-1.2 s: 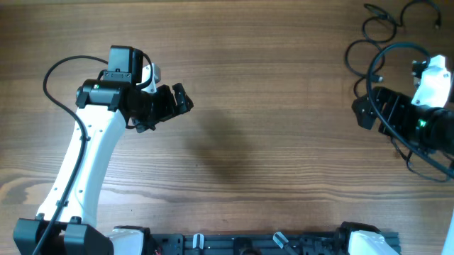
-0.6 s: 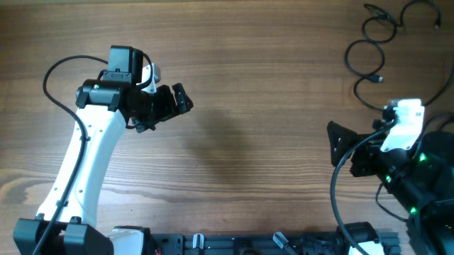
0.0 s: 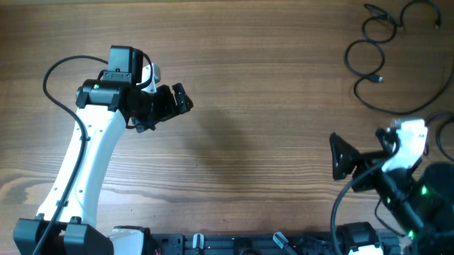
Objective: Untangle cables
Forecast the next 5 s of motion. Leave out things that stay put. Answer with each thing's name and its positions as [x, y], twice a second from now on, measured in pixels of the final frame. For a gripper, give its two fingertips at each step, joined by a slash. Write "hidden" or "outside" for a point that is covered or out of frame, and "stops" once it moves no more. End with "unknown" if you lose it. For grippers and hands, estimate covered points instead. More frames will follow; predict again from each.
robot's left gripper: [161, 118]/[191, 105] [161, 118]/[191, 105] [161, 118]/[191, 105] [161, 118]/[191, 105] [161, 118]/[191, 105] [161, 118]/[191, 105] [161, 118]/[191, 105] [161, 118]/[191, 105] [161, 118]/[191, 105] [152, 136]/[184, 123] [144, 149]/[176, 143]
robot's right gripper: [332, 136]/[376, 131] [320, 138]/[359, 130] [313, 135]/[350, 126] [319, 130]/[356, 125] [315, 134]/[354, 127] [321, 132]/[360, 128] stops

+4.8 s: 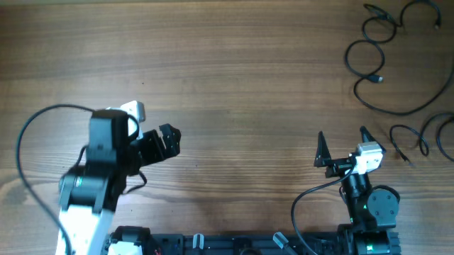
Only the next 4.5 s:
robot's left gripper: [146, 143]/[179, 133] [140, 150]/[174, 152] [140, 135]/[175, 141] [135, 134]/[170, 138] [123, 135]/[161, 136] stops

